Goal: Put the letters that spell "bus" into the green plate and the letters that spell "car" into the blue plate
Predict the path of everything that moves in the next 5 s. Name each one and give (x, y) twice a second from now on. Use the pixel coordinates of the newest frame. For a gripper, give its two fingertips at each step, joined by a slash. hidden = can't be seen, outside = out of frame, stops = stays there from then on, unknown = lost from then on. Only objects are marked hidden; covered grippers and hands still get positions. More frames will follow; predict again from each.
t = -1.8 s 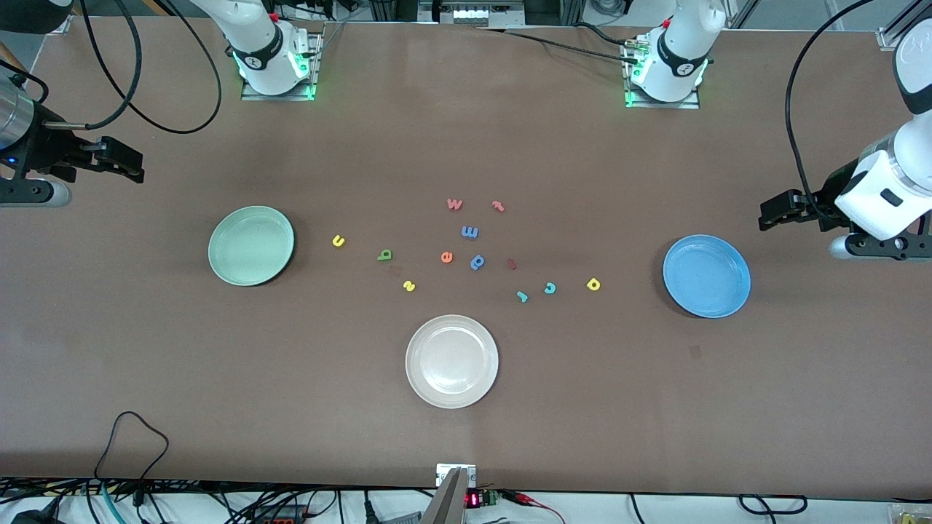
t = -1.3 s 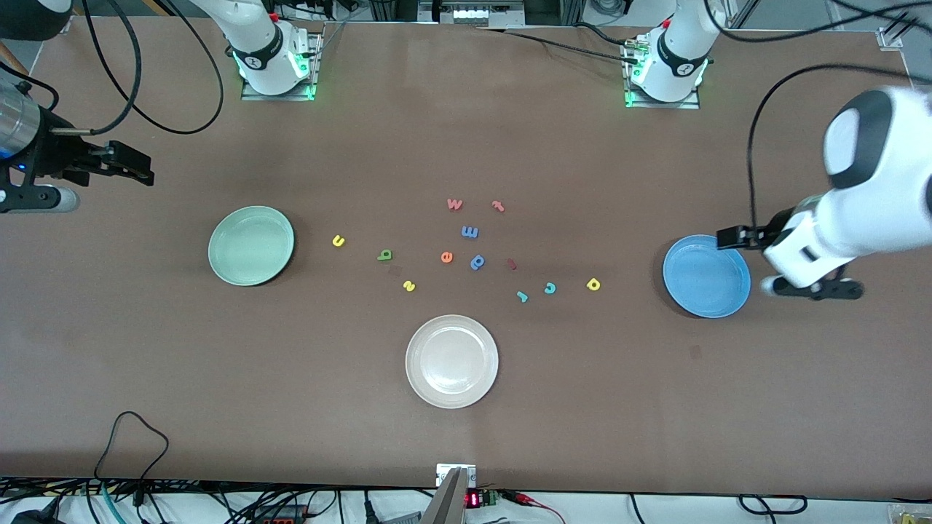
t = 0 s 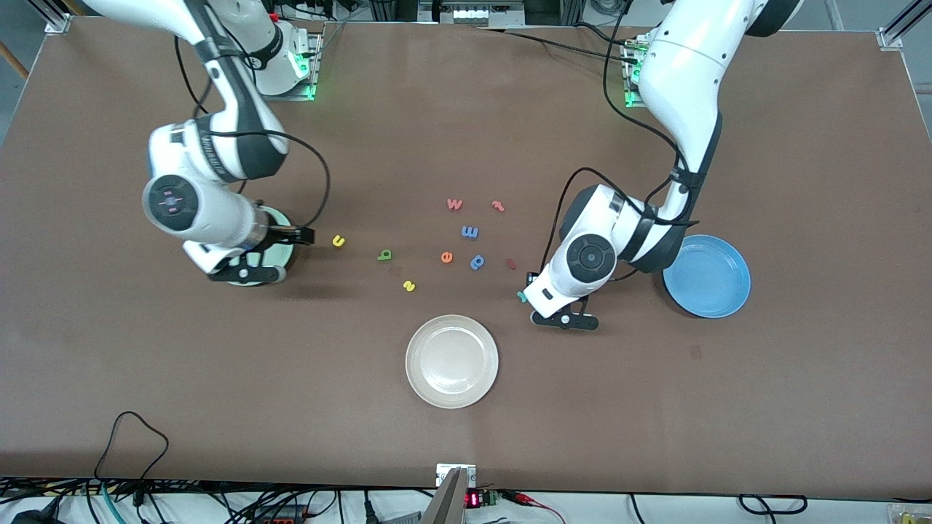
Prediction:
yellow letter u: (338, 240) hidden hidden hidden hidden hidden hidden hidden hidden hidden (246, 242)
robot's left gripper: (539, 287)/(568, 290) (542, 293)/(566, 295) (542, 292)/(565, 294) (541, 291)/(563, 293) (545, 292)/(555, 293) (578, 304)/(588, 304) (710, 302)/(721, 301) (706, 286)/(715, 286) (696, 281)/(726, 281) (638, 285)/(666, 287) (581, 290)/(606, 290)
robot's right gripper: (264, 240)/(306, 241) (306, 232)/(343, 242) (314, 234)/(345, 250) (328, 236)/(348, 246) (329, 235)/(348, 246) (330, 236)/(348, 246) (336, 240)/(344, 245) (294, 242)/(303, 246) (226, 237)/(236, 240) (230, 238)/(250, 242) (230, 244)/(268, 247)

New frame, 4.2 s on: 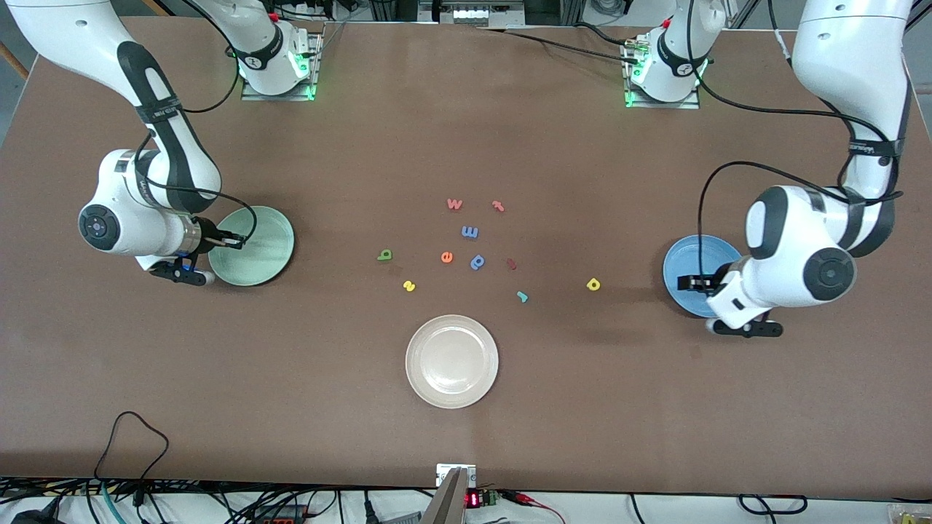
yellow letter a: (593, 284) (593, 284) (593, 284) (593, 284) hidden hidden hidden hidden (719, 269) (701, 272) hidden
robot's left gripper: (682, 286)/(719, 287) (598, 287)/(623, 288) (579, 297)/(604, 296) (580, 292)/(605, 292) (579, 288)/(602, 288) (582, 288)/(600, 287) (584, 287)/(597, 286) (603, 287)/(616, 286) (719, 280)/(732, 279) (702, 274)/(724, 273) (678, 285)/(706, 287)
robot's right gripper: (233, 238)/(242, 240) (218, 241)/(250, 247) (270, 241)/(299, 242) (338, 248)/(363, 246) (361, 258)/(382, 257) (373, 260)/(393, 260) (373, 260)/(393, 260) (378, 257)/(397, 257) (380, 257)/(393, 258) (361, 264)/(374, 265) (278, 262)/(291, 264)

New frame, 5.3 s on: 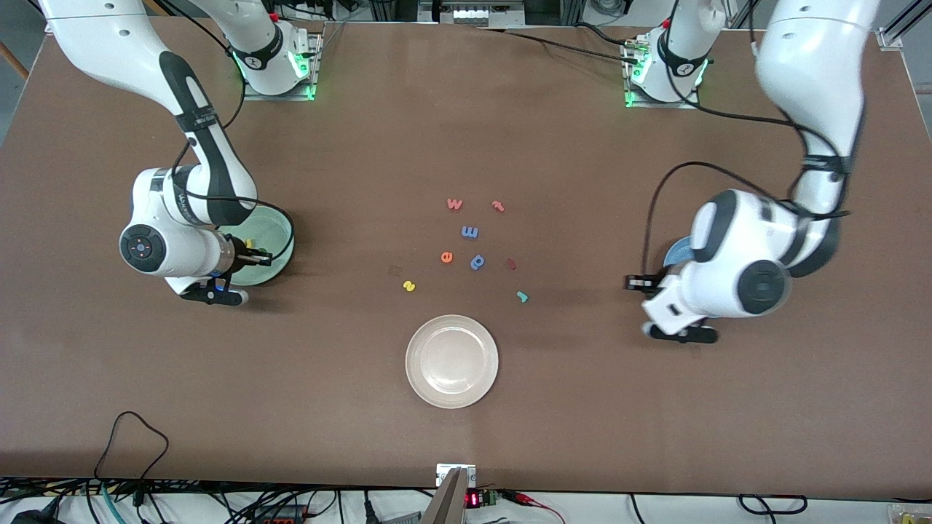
robot's left gripper: (629, 284)/(656, 286) (551, 298)/(575, 297) (525, 303)/(547, 300) (515, 303)/(535, 299) (513, 300)/(531, 297) (513, 299)/(527, 296) (522, 303)/(529, 303) (600, 310)/(608, 309) (688, 291)/(695, 291) (706, 271)/(713, 271) (715, 270)/(734, 269)
robot's right gripper: (254, 257)/(267, 259) (237, 258)/(270, 260) (284, 258)/(313, 259) (352, 259)/(376, 262) (384, 273)/(405, 273) (395, 281)/(415, 277) (395, 290)/(415, 284) (399, 289)/(419, 283) stops

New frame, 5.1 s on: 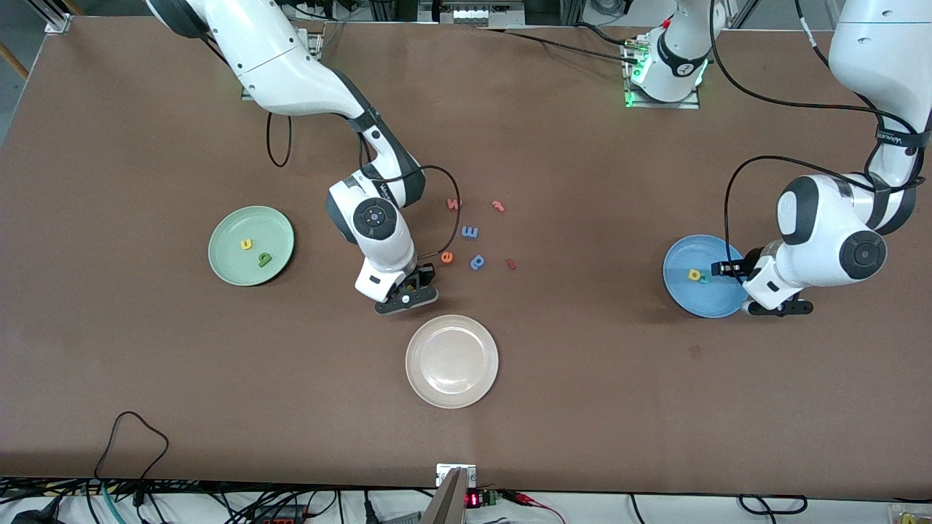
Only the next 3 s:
robot's left gripper: (714, 271)/(736, 271) (727, 286)/(772, 287) (769, 280)/(821, 281) (792, 271)/(848, 270) (814, 272)/(868, 268) (818, 255)/(871, 250) (801, 218)/(855, 215)
robot's right gripper: (403, 294)/(416, 290) (405, 294)/(413, 291) (355, 292)/(364, 291) (254, 266)/(261, 265) (229, 257)/(248, 255) (163, 252)/(209, 251) (58, 189)/(116, 194)

